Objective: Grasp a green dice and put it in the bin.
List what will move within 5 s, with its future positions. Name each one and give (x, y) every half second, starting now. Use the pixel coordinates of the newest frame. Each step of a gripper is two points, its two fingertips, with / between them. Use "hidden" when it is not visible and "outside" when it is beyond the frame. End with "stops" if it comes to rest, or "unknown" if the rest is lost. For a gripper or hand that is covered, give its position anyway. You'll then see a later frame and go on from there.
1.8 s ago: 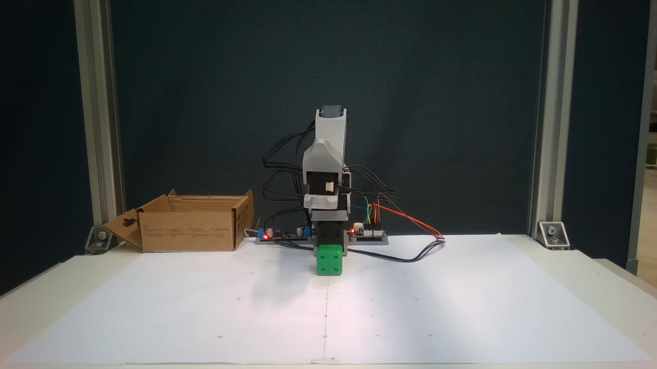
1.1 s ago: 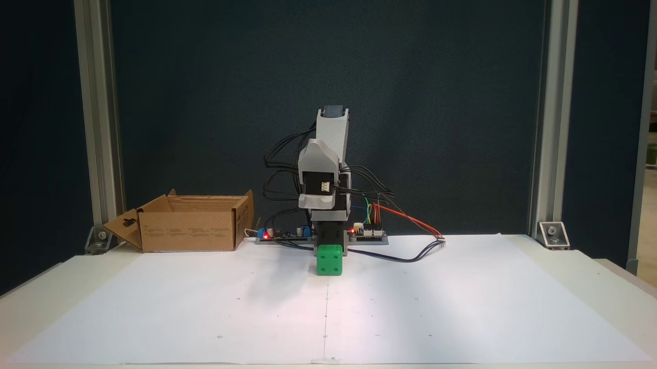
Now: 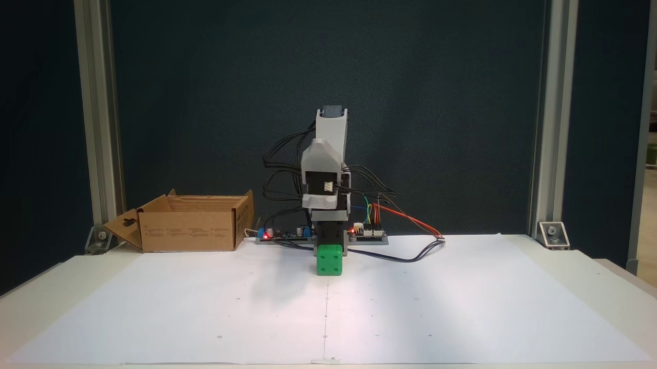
robot gripper: (319, 140)/(318, 202) (326, 179)/(325, 240) (321, 194)/(322, 241) (320, 177)/(325, 203) (320, 182)/(325, 197) (320, 200)/(325, 205) (324, 223)/(327, 222) (328, 239)/(329, 236) (330, 249)/(330, 246) (330, 255)/(330, 251) (329, 259)/(329, 255)

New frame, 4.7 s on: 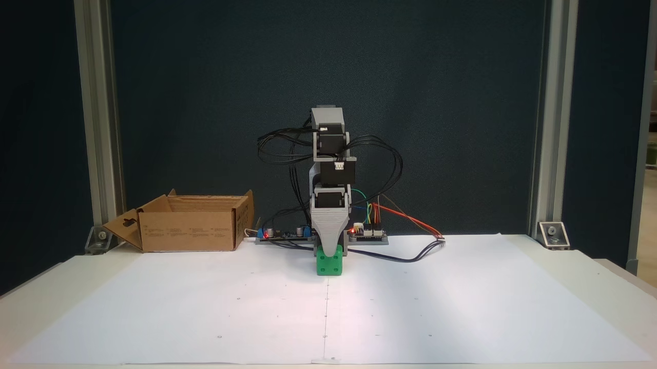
green dice: (330, 260) (330, 260) (330, 260) (330, 260) (330, 260) (330, 230) (297, 173) (234, 180) (209, 199) hidden hidden
robot gripper: (330, 256)/(330, 252) (328, 261)/(329, 256) (326, 267)/(328, 260) (326, 270)/(328, 263) (326, 272)/(328, 263) (328, 243)/(330, 235) (287, 181)/(301, 181) (215, 186)/(246, 189) (193, 203)/(223, 205) (172, 205)/(210, 211) (195, 181)/(230, 200)

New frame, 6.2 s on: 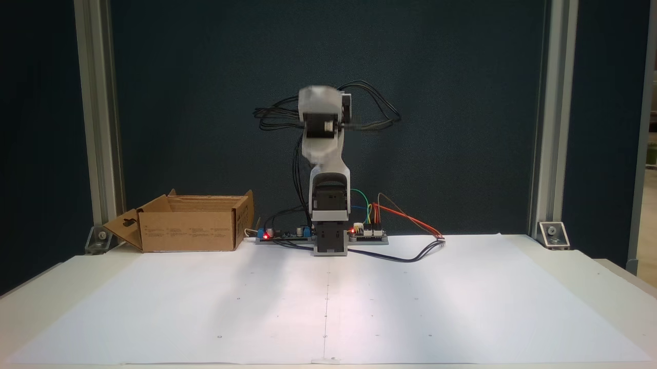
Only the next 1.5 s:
robot gripper: (317, 100)/(318, 161) (320, 116)/(321, 177) (323, 132)/(323, 194) (324, 141)/(324, 204)

